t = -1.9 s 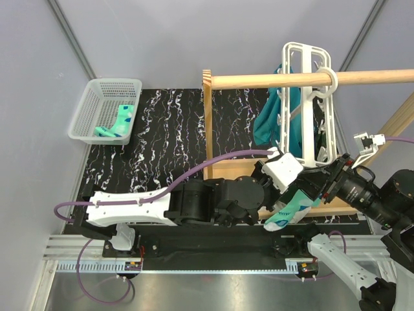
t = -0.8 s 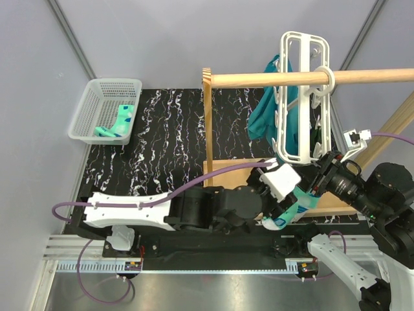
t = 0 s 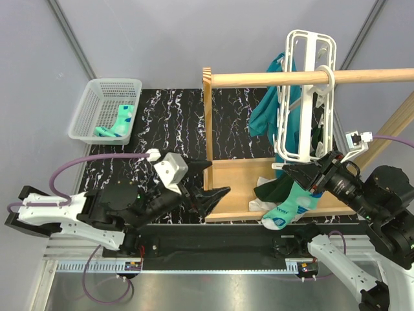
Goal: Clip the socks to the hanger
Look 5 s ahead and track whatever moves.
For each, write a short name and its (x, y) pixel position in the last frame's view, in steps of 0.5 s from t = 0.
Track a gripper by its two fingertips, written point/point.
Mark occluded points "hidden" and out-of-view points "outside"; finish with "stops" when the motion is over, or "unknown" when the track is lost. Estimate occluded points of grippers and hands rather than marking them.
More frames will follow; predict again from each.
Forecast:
robot's left gripper: (213, 164)/(231, 188) (256, 168)/(270, 197) (266, 152)/(276, 178) (285, 167)/(286, 169) (287, 168)/(288, 171) (286, 166)/(287, 169) (282, 160)/(288, 176) (224, 153)/(238, 178) (152, 152)/(167, 155) (109, 119)/(122, 112) (114, 106)/(126, 101)

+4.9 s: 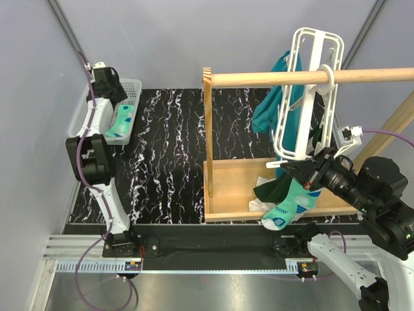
mint green patterned sock: (118, 124) (118, 124) (119, 124) (116, 117) (115, 98) (131, 128) (172, 160) (210, 188) (225, 184) (235, 182) (239, 181)
robot's left gripper: (108, 102)/(120, 96) (114, 105)/(128, 102) (115, 122)/(127, 118) (121, 119)/(121, 119) (105, 72)/(105, 72) (131, 110)/(131, 110) (164, 158)/(164, 158) (215, 185)/(215, 185) (229, 178)/(229, 178) (238, 178)/(238, 178) (243, 179)/(243, 179)
robot's right gripper: (283, 162)/(283, 162) (280, 161)/(280, 161) (278, 161)/(278, 161) (278, 160)/(278, 160) (276, 159)/(276, 159) (274, 158)/(274, 158) (273, 159)/(273, 159) (274, 162)/(274, 162) (275, 166)/(275, 166) stops

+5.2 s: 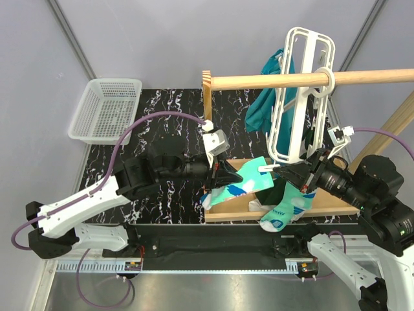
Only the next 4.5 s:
mint green patterned sock: (240, 181) (242, 180) (242, 180) (241, 179) (241, 179) (263, 184) (265, 186) (263, 185) (252, 178) (250, 176)
mint green patterned sock: (289, 205) (289, 205) (288, 205) (287, 204) (287, 203) (292, 200) (291, 199) (289, 197) (278, 195) (278, 190)
white plastic clip hanger: (303, 95) (302, 96) (304, 97) (310, 95) (309, 98) (311, 102) (310, 103) (310, 103) (314, 98) (315, 97)
robot's left gripper: (243, 178)/(243, 178) (245, 176)/(245, 176) (248, 177)/(248, 177) (248, 175)/(248, 175) (237, 161)/(243, 170) (208, 159)/(219, 171) (181, 180)/(190, 190) (185, 188)/(191, 198) (191, 193)/(191, 205) (187, 189)/(182, 199)
robot's right gripper: (275, 167)/(275, 167) (275, 168)/(275, 168) (273, 171)/(278, 169) (270, 174)/(281, 170) (272, 184)/(283, 177) (283, 196)/(298, 186) (286, 203)/(301, 194) (266, 195)/(274, 184) (249, 193)/(253, 184) (253, 179)/(261, 181)

